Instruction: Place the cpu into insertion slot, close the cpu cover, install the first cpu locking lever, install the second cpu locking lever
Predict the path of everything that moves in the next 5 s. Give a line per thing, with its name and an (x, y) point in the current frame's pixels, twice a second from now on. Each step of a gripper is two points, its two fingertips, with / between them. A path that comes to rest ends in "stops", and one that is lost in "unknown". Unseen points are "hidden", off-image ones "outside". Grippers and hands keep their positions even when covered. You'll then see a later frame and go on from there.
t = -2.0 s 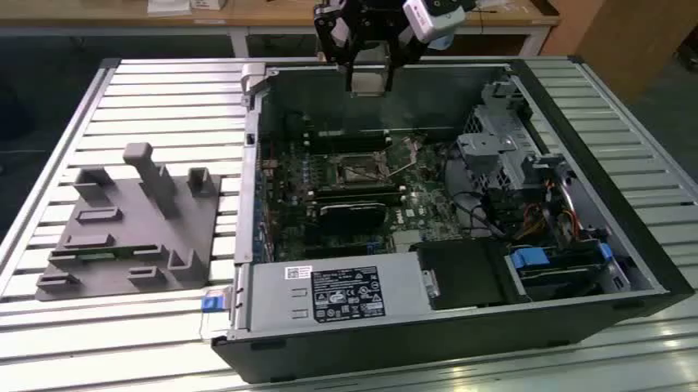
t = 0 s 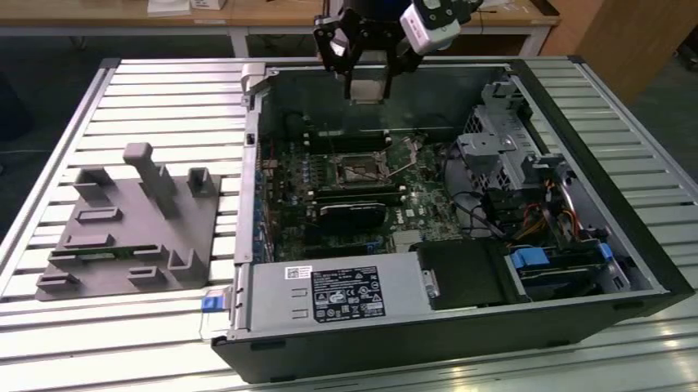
silver square CPU: (366, 91) (366, 96) (366, 100) (364, 104) (364, 109) (364, 114) (363, 118) (363, 123) (363, 127) (362, 131) (361, 135)
gripper: (381, 102)/(350, 102) (381, 107)/(349, 107) (380, 111)/(349, 111) (379, 115)/(349, 116) (379, 119)/(349, 119) (378, 123)/(348, 124) (378, 128)/(348, 128) (377, 132)/(348, 132) (376, 136)/(348, 136) (376, 139)/(347, 140) (375, 143)/(347, 144)

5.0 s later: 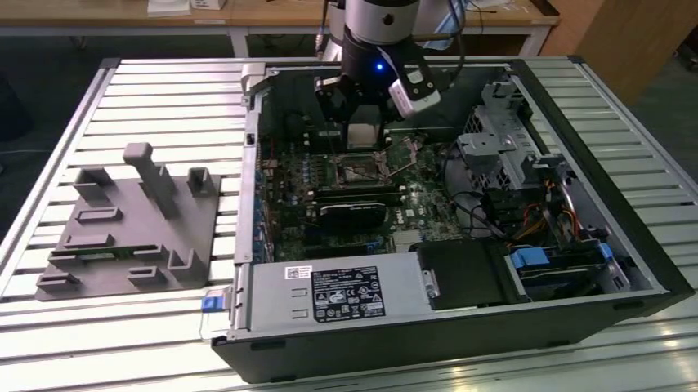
silver square CPU: (361, 135) (361, 139) (361, 142) (362, 146) (365, 149) (368, 152) stops
gripper: (375, 143)/(347, 144) (375, 147)/(347, 147) (374, 151)/(347, 151) (375, 154)/(348, 154) (378, 156)/(352, 157) (379, 158)/(353, 159) (379, 159)/(353, 160) stops

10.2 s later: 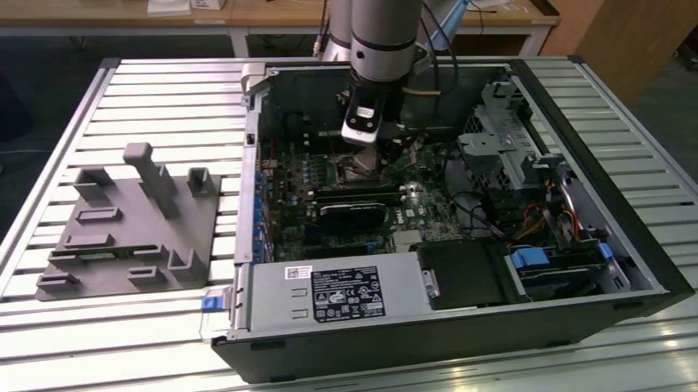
gripper: (379, 173)/(360, 158) (378, 174)/(362, 158) (378, 176)/(363, 159) (377, 177)/(364, 159) (376, 178)/(365, 159) (376, 179)/(367, 160) (374, 179)/(367, 160) (373, 179)/(367, 160) (371, 177)/(365, 158) (367, 178)/(362, 158) (364, 180)/(360, 160)

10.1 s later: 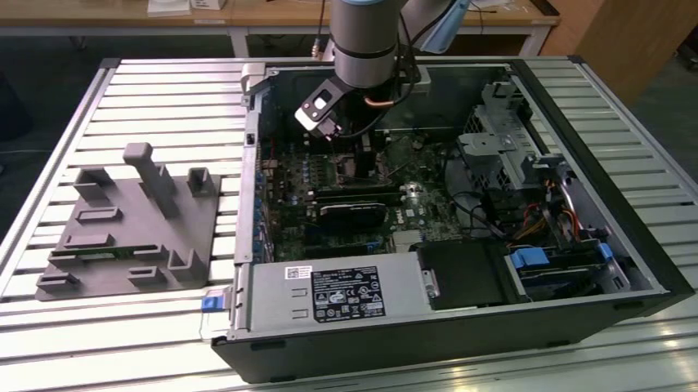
gripper: (361, 181)/(358, 158) (361, 180)/(358, 158) (361, 176)/(359, 164) (360, 173)/(359, 168) (360, 170)/(360, 170) (360, 170)/(360, 170) (361, 167)/(361, 166) (362, 161)/(362, 161) (362, 156)/(362, 156) stops

